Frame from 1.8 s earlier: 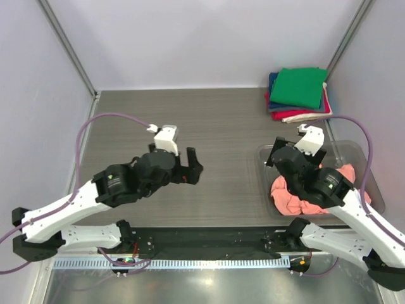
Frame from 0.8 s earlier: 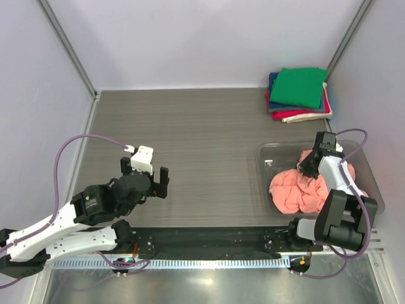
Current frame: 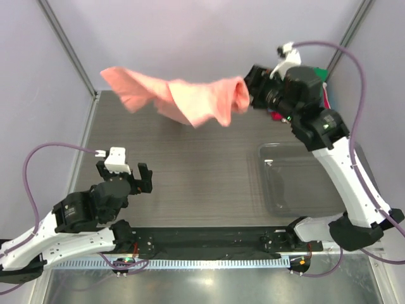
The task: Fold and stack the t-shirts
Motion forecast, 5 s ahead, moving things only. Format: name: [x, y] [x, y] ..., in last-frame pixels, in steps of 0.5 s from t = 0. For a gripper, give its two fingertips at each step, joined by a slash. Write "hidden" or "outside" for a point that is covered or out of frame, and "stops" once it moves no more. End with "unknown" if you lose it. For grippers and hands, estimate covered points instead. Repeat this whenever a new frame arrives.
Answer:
salmon pink t-shirt: [180, 97] [180, 152] [180, 152] [180, 152] [180, 152] [185, 150] [200, 143] [202, 145] [202, 145] [207, 147] [201, 139]
robot's left gripper: [126, 168]/[152, 170] [114, 170]/[141, 170] [102, 173]/[127, 169] [102, 173]/[127, 169] [102, 173]/[127, 169] [107, 171]/[134, 167] [125, 156]/[149, 148] [138, 174]/[156, 165] [134, 169]/[147, 160] [143, 153]/[143, 153] [147, 97]/[162, 85]
robot's right gripper: [229, 89]/[248, 91] [247, 153]/[267, 161] [143, 175]/[162, 170] [126, 183]/[141, 174] [142, 180]/[149, 175] [180, 179]/[180, 179] [246, 169]/[246, 169] [243, 176]/[243, 176] [243, 182]/[243, 182] [244, 186]/[245, 186] [243, 186]/[244, 186]

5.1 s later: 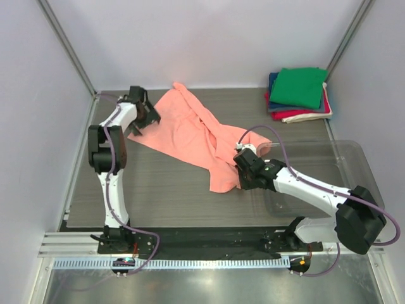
salmon pink t-shirt: [199, 136] [199, 136] [199, 136] [199, 136] [186, 137] [174, 154] [169, 172] [188, 163] [192, 168] [191, 168] [188, 165]
robot's left gripper: [143, 133]/[158, 121] [127, 135]/[141, 124] [124, 144]/[136, 134] [132, 138]/[133, 137] [119, 121]/[119, 121] [51, 107]/[51, 107] [33, 117]/[33, 116] [103, 124]/[112, 118] [104, 134]/[117, 125] [131, 155]/[141, 148] [124, 146]/[133, 140]
robot's right gripper: [243, 185]/[243, 185] [243, 187]/[243, 187] [242, 187]/[243, 187] [242, 189]/[242, 189] [234, 159]/[234, 159] [290, 112]/[290, 112] [306, 88]/[306, 88] [224, 83]/[244, 79] [217, 98]/[235, 98] [210, 132]/[227, 134] [198, 124]/[214, 126]

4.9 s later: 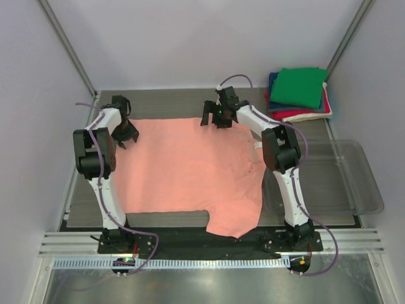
salmon pink t-shirt: [189, 165] [184, 160] [182, 158] [182, 158] [182, 158] [182, 158] [182, 158] [182, 158] [182, 158] [179, 153] [177, 144]
robot's left gripper: [125, 148]/[134, 141] [116, 137]/[125, 132] [106, 155]/[116, 145] [103, 197]/[107, 185] [100, 209]/[101, 198] [98, 203]/[98, 198] [98, 196]/[98, 196] [99, 195]/[99, 195] [100, 195]/[100, 195] [97, 186]/[97, 186] [94, 173]/[94, 173]
robot's right gripper: [201, 126]/[216, 128] [188, 115]/[203, 118] [194, 110]/[211, 112] [208, 135]/[225, 137] [211, 151]/[227, 152] [218, 169]/[235, 169] [227, 202]/[247, 201] [230, 225]/[245, 222] [235, 221]/[235, 221] [233, 199]/[233, 199] [239, 158]/[239, 158]

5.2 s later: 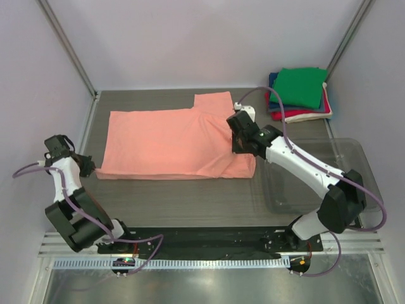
salmon pink t-shirt: [176, 141] [176, 139] [176, 139] [176, 139] [176, 139] [176, 139] [173, 144] [175, 163] stops
robot's left gripper: [94, 168]/[94, 168] [98, 160]/[98, 160] [94, 152]/[105, 137] [107, 185]/[116, 167] [109, 189]/[117, 172] [110, 176]/[110, 174] [97, 175]/[97, 175] [93, 192]/[97, 173] [92, 172]/[99, 156] [102, 164]/[112, 151] [100, 164]/[111, 151]
robot's right gripper: [237, 148]/[238, 148] [234, 129]/[234, 129] [227, 123]/[244, 123] [233, 163]/[250, 163] [229, 167]/[246, 168] [235, 163]/[239, 163] [235, 173]/[235, 173] [233, 195]/[248, 196] [224, 128]/[241, 130] [221, 108]/[234, 109] [218, 110]/[226, 111]

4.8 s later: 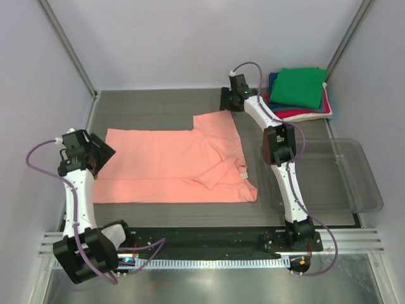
robot's left gripper: [103, 164]/[114, 152] [94, 146]/[105, 133] [94, 135]/[104, 126] [104, 133]/[112, 126] [109, 130]/[114, 126] [116, 129]/[116, 128] [102, 132]/[111, 124] [108, 134]/[115, 129] [108, 132]/[114, 127] [110, 131]/[113, 129] [112, 130]/[112, 130]
robot's right gripper: [220, 109]/[230, 110] [221, 111]/[222, 111] [223, 112]/[223, 112] [224, 114]/[224, 114] [226, 114]/[226, 114] [226, 115]/[226, 115] [227, 106]/[227, 106] [227, 109]/[227, 109] [227, 110]/[227, 110] stops

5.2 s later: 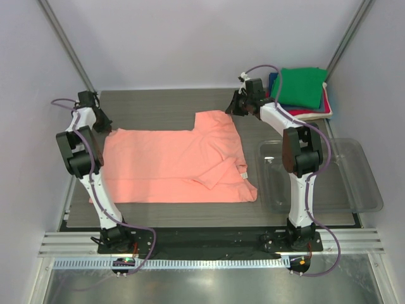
salmon pink t-shirt: [175, 163] [175, 164] [172, 168] [172, 168] [172, 168] [172, 168] [172, 168] [172, 173] [173, 177] stops
robot's left gripper: [111, 130]/[111, 130] [100, 129]/[100, 129] [100, 136]/[105, 131] [111, 129]/[118, 123] [107, 133]/[113, 129] [111, 129]/[112, 129] [111, 134]/[111, 134] [106, 139]/[106, 139] [97, 148]/[97, 148] [84, 152]/[99, 140] [121, 162]/[134, 154]
robot's right gripper: [227, 112]/[227, 112] [231, 115]/[231, 115] [226, 134]/[226, 134] [226, 136]/[226, 136] [226, 136]/[226, 136] [226, 136]/[226, 136] [227, 137]/[227, 137] [235, 155]/[236, 155] [242, 171]/[242, 171] [239, 176]/[250, 177] [220, 177]/[231, 178]

